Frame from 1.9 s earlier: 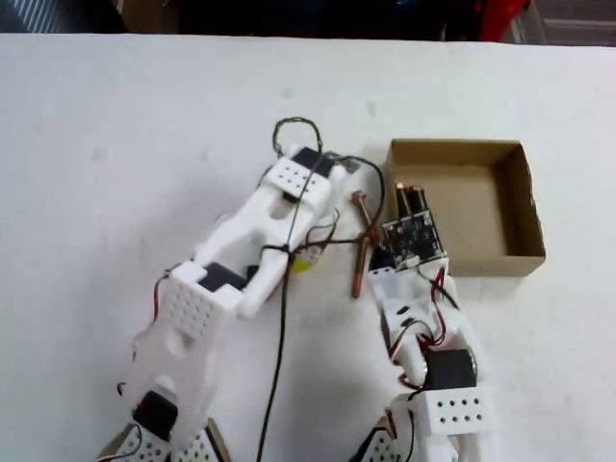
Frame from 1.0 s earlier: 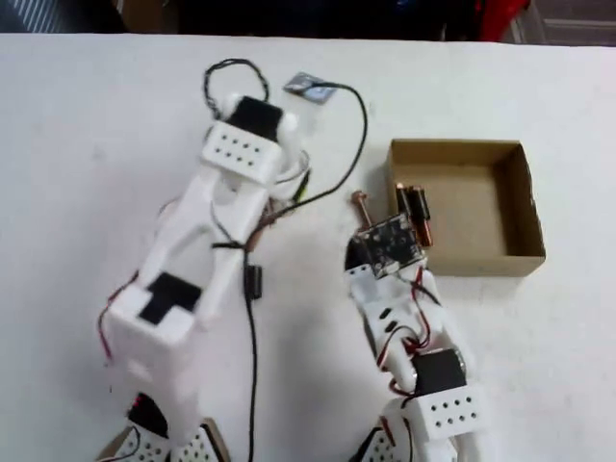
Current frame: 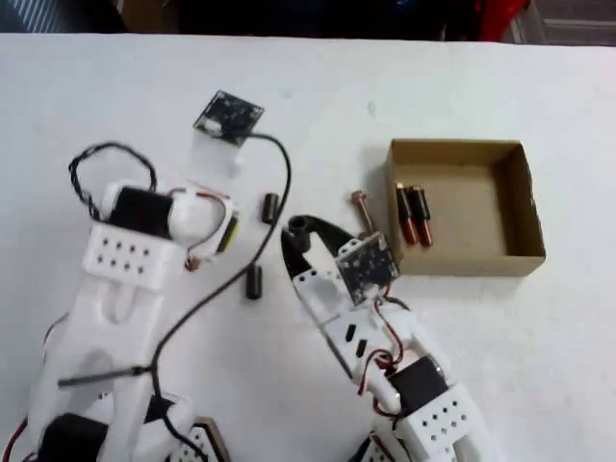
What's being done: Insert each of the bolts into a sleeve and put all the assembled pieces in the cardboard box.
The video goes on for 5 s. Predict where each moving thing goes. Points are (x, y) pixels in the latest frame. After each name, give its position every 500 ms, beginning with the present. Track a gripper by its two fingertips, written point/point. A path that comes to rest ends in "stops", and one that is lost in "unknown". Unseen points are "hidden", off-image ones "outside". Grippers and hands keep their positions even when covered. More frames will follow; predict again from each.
copper bolt: (199, 246) (221, 204) (242, 161) (258, 158) (271, 176) (275, 187) (277, 196) (284, 215) (291, 231) (293, 237) (293, 240)
black sleeve: (299, 233) (302, 233) (304, 232) (304, 232) (299, 237) (295, 239) stops
left gripper: (201, 226)/(214, 230) (219, 191)/(233, 195) (236, 156)/(252, 159) (248, 151)/(267, 155) (262, 170)/(286, 173) (266, 181)/(290, 184) (268, 191)/(291, 193) (276, 208)/(298, 212) (279, 219)/(319, 232) (269, 209)/(322, 227) (252, 192)/(306, 208)
right gripper: (285, 230)/(307, 218) (287, 230)/(309, 217) (288, 229)/(311, 217) (289, 228)/(311, 216) (284, 233)/(305, 220) (281, 235)/(302, 223) (278, 237)/(299, 226) stops

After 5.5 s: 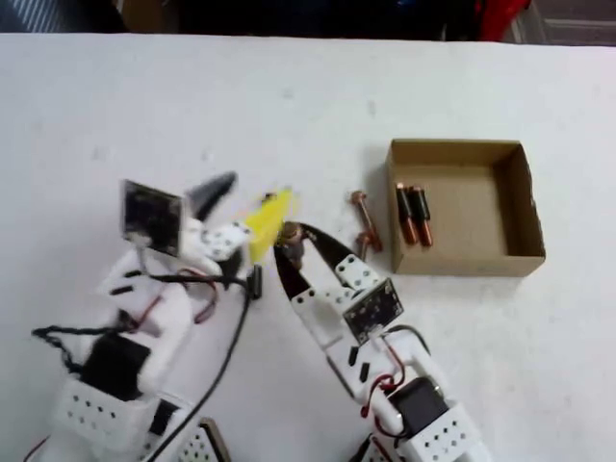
copper bolt: (294, 244) (301, 242) (309, 241) (351, 233) (399, 205) hidden hidden (437, 218) hidden hidden hidden
black sleeve: (294, 245) (302, 244) (310, 244) (352, 237) (400, 212) hidden hidden hidden hidden hidden hidden
left gripper: (235, 174)/(290, 190) (190, 201)/(220, 210) (145, 227)/(151, 231) (142, 249)/(147, 250) (153, 267)/(158, 268) (162, 282)/(167, 284) (162, 289)/(167, 291) (162, 294)/(167, 296) (162, 295)/(167, 296) (162, 295)/(167, 296) (150, 295)/(156, 297)
right gripper: (276, 241)/(302, 225) (285, 238)/(310, 224) (294, 236)/(318, 223) (334, 228)/(361, 217) (380, 201)/(411, 193) (423, 185)/(448, 181) (435, 192)/(456, 190) (429, 204)/(450, 202) (419, 204)/(440, 201) (406, 201)/(429, 197) (351, 226)/(374, 218)

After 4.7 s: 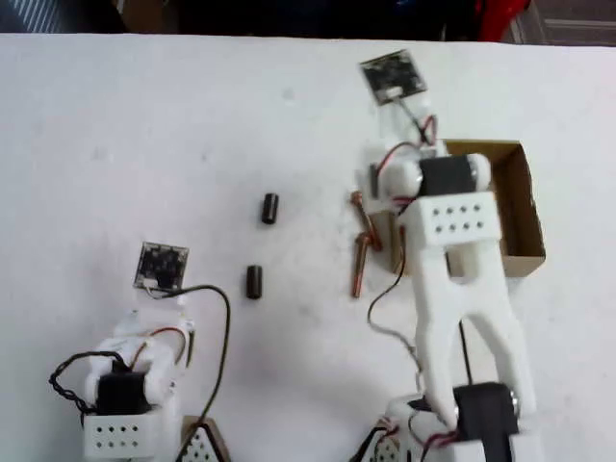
black sleeve: (254, 282) (254, 282) (254, 282) (254, 282) (254, 282) (284, 275) (315, 268) (332, 262) (337, 255) hidden hidden
left gripper: (162, 295)/(167, 296) (142, 296)/(148, 297) (126, 296)/(132, 297) stops
right gripper: (401, 200)/(424, 195) (317, 243)/(340, 232) (249, 278)/(272, 263) (247, 282)/(268, 270) (246, 285)/(264, 277) (274, 280)/(293, 273) (304, 273)/(324, 266) (323, 266)/(342, 260) (328, 260)/(347, 253) (352, 233)/(372, 228) (401, 206)/(421, 203)

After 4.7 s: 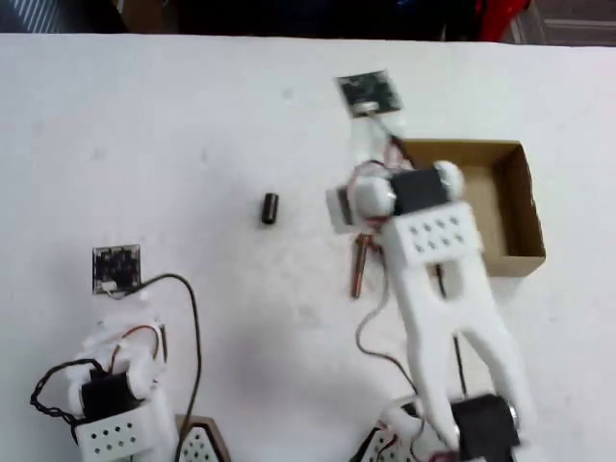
black sleeve: hidden hidden (426, 216) (408, 234) (406, 237) (404, 241) (414, 229) (451, 212) (468, 210) (481, 211) (494, 213)
left gripper: (126, 296)/(132, 297) (126, 296)/(132, 297) (126, 296)/(132, 297) (130, 296)/(136, 297) (127, 296)/(133, 297) (124, 296)/(130, 297) (151, 274)/(157, 276) (226, 256)/(233, 259) (270, 245)/(282, 252) (307, 236)/(323, 246) (344, 227)/(365, 241)
right gripper: (371, 216)/(391, 211) (421, 200)/(442, 197) (413, 214)/(438, 212) (395, 232)/(420, 226) (392, 235)/(417, 229) (389, 237)/(414, 231) (400, 224)/(426, 219) (438, 205)/(466, 204) (456, 202)/(483, 203) (469, 202)/(496, 206) (481, 203)/(508, 209)

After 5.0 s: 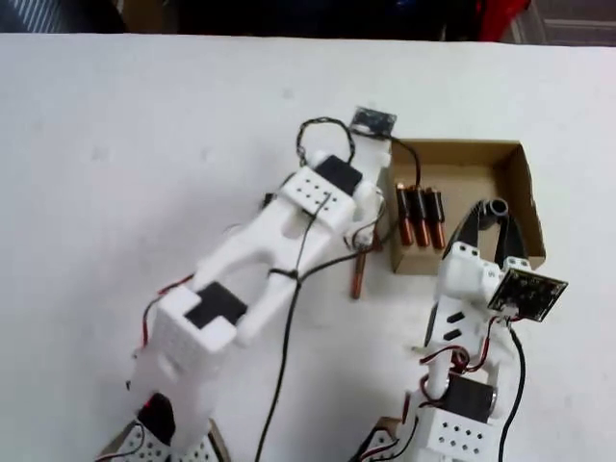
black sleeve: (494, 213) (494, 213) (495, 213) (496, 214) (496, 214) (496, 214) (467, 210) (419, 213) (357, 223) (318, 230) (314, 232)
copper bolt: (360, 265) (360, 265) (360, 265) (360, 265) (359, 265) (336, 268) (280, 256) (236, 245) (202, 235) (183, 219) (206, 200)
left gripper: (344, 227)/(365, 241) (345, 231)/(369, 242) (347, 241)/(377, 246) (350, 249)/(370, 253) (351, 249)/(366, 252) (330, 248)/(343, 252) (277, 241)/(289, 245) (234, 234)/(247, 238) (199, 227)/(212, 231) (179, 211)/(193, 214) (202, 184)/(216, 187)
right gripper: (481, 203)/(508, 209) (481, 203)/(508, 209) (482, 203)/(509, 209) (483, 203)/(510, 210) (483, 203)/(510, 210) (483, 203)/(510, 210) (454, 201)/(481, 203) (404, 207)/(431, 204) (342, 219)/(367, 210) (302, 228)/(326, 215) (299, 230)/(323, 218)

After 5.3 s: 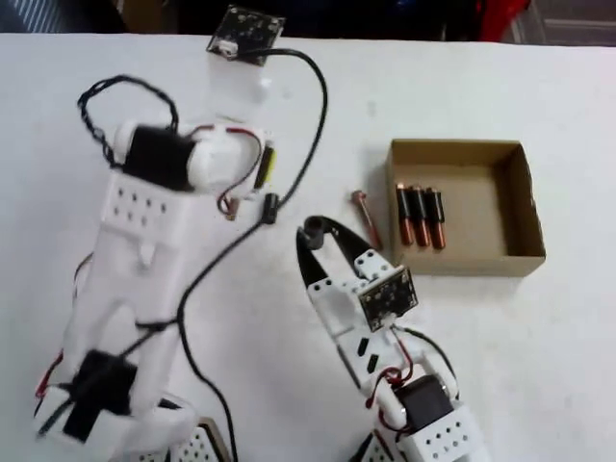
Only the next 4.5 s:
copper bolt: (237, 193) (270, 168) (293, 157) (300, 171) (308, 183) (312, 187) (312, 199) (313, 214) (316, 231) (326, 235)
left gripper: (234, 173)/(249, 177) (263, 156)/(282, 161) (283, 150)/(305, 155) (290, 161)/(314, 165) (298, 171)/(322, 177) (303, 173)/(326, 181) (303, 187)/(326, 195) (305, 202)/(326, 211) (310, 203)/(354, 227) (261, 168)/(309, 184)
right gripper: (298, 230)/(322, 218) (298, 230)/(322, 218) (298, 230)/(322, 218) (298, 230)/(322, 218) (298, 230)/(322, 218) (299, 230)/(323, 218) (299, 230)/(323, 219) (299, 230)/(323, 219) (300, 231)/(326, 218) (310, 230)/(336, 220)

